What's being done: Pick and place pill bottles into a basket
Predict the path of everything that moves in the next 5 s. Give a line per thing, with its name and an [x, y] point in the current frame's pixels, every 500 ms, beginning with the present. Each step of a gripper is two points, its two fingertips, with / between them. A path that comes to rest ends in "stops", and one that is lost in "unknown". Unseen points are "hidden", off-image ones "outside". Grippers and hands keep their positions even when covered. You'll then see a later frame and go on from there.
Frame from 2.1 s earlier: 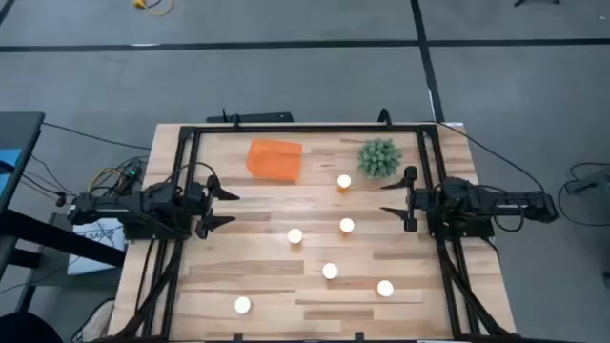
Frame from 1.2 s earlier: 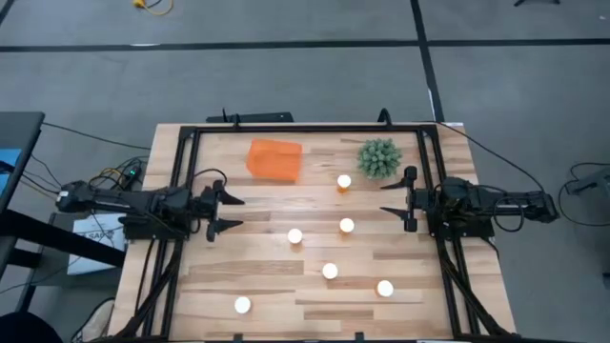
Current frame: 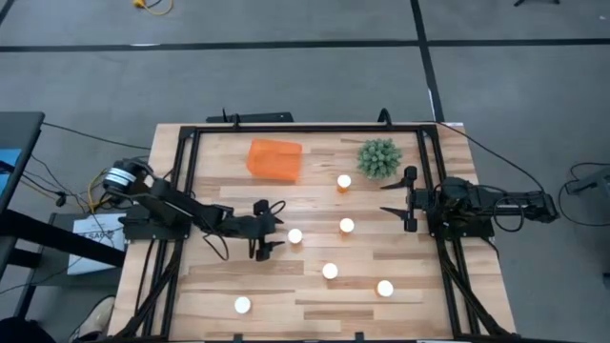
orange pill bottle with white cap: [295, 239] [295, 239] [296, 233] [293, 202] [279, 166] [270, 159] [261, 152] [257, 148] [262, 150] stops
robot's left gripper: [284, 223]/[285, 241] [297, 229]/[298, 247] [298, 228]/[299, 240] [299, 191]/[303, 202] [277, 150]/[285, 159] [259, 141]/[267, 148] [255, 141]/[263, 147] [259, 145]/[266, 151] [263, 143]/[271, 149] [263, 142]/[273, 151] [266, 145]/[274, 159]

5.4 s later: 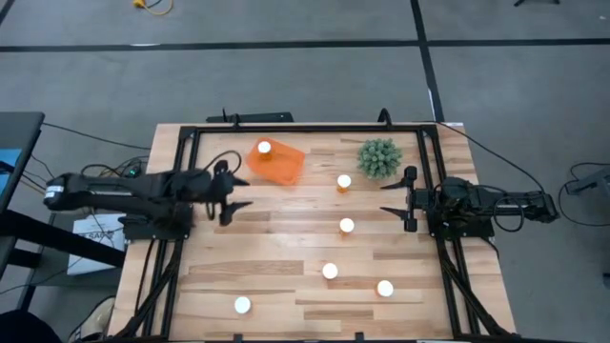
orange pill bottle with white cap: [243, 307] [243, 307] [243, 307] [243, 307] [244, 306] [251, 301] [257, 296] [263, 264] [268, 222] [273, 180] [267, 159]
robot's left gripper: [249, 186]/[251, 202] [235, 228]/[233, 245] [230, 261]/[226, 278] [237, 290]/[231, 307] [244, 300]/[237, 317] [258, 293]/[253, 312] [268, 285]/[263, 303] [277, 268]/[276, 280] [290, 216]/[295, 228] [278, 166]/[287, 176] [271, 147]/[279, 156]

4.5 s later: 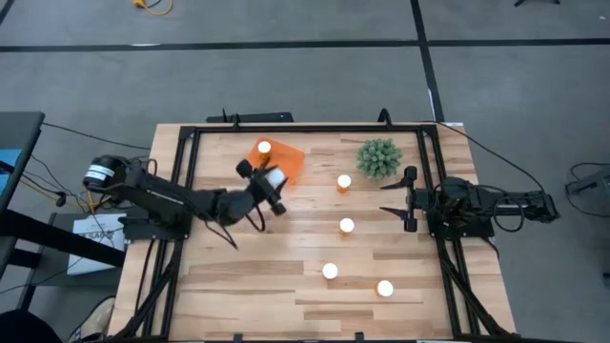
orange pill bottle with white cap: [273, 180] [267, 159] [258, 157] [253, 158] [254, 160] stops
robot's left gripper: [278, 166]/[287, 176] [271, 147]/[279, 156] [260, 147]/[269, 154] [253, 146]/[263, 152] [254, 143]/[264, 150] [278, 171]/[282, 181] [290, 223]/[288, 237] [313, 245]/[309, 261] [317, 252]/[313, 271] [320, 255]/[316, 274] [322, 256]/[319, 276]

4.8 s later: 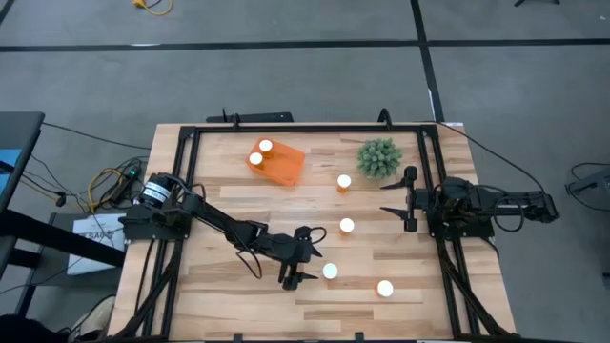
orange pill bottle with white cap: [330, 273] [331, 274] [332, 272] [334, 268] [335, 263] [321, 236] [296, 194] [281, 172] [274, 164] stops
robot's left gripper: [321, 257]/[318, 277] [322, 259]/[319, 279] [335, 258]/[333, 278] [344, 265]/[341, 282] [343, 264]/[342, 274] [341, 230]/[341, 241] [310, 181]/[313, 192] [282, 156]/[287, 164] [276, 153]/[282, 161] [274, 154]/[281, 161] [274, 158]/[280, 164]

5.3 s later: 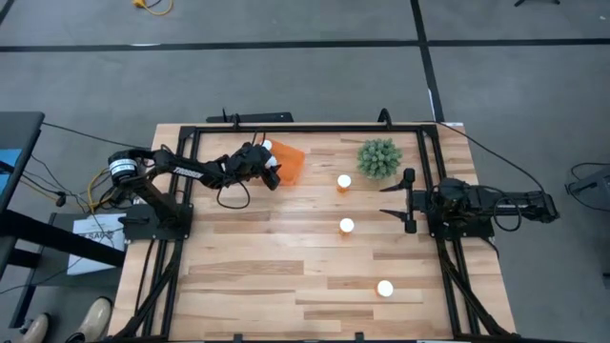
orange pill bottle with white cap: [346, 229] [346, 229] [346, 229] [346, 229] [346, 229] [346, 229] [346, 229] [346, 229] [346, 227] [347, 220] [341, 196]
robot's left gripper: [274, 158]/[281, 166] [279, 159]/[287, 169] [289, 154]/[296, 167] [307, 202]/[307, 218] [333, 221]/[332, 237] [333, 214]/[333, 230] [332, 214]/[333, 232] [345, 216]/[347, 235] [348, 216]/[349, 233] [351, 216]/[353, 226] [345, 187]/[347, 199]

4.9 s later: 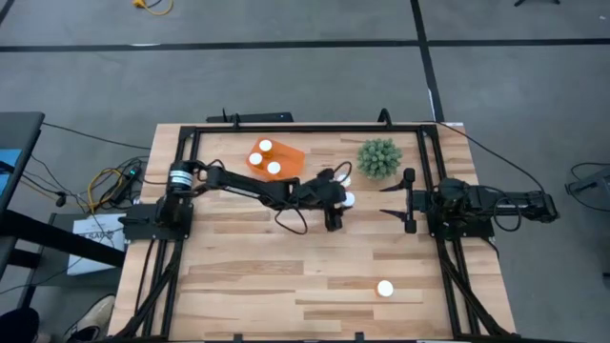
orange pill bottle with white cap: [346, 203] [322, 171] [292, 153] [279, 151] stops
robot's left gripper: [349, 194]/[351, 206] [323, 161]/[328, 172] [293, 145]/[300, 153] [278, 144]/[286, 150] [276, 145]/[284, 151] [277, 145]/[285, 151] [275, 143]/[285, 150] [285, 146]/[293, 154] [314, 182]/[314, 196] [323, 183]/[326, 202] [337, 176]/[342, 193]

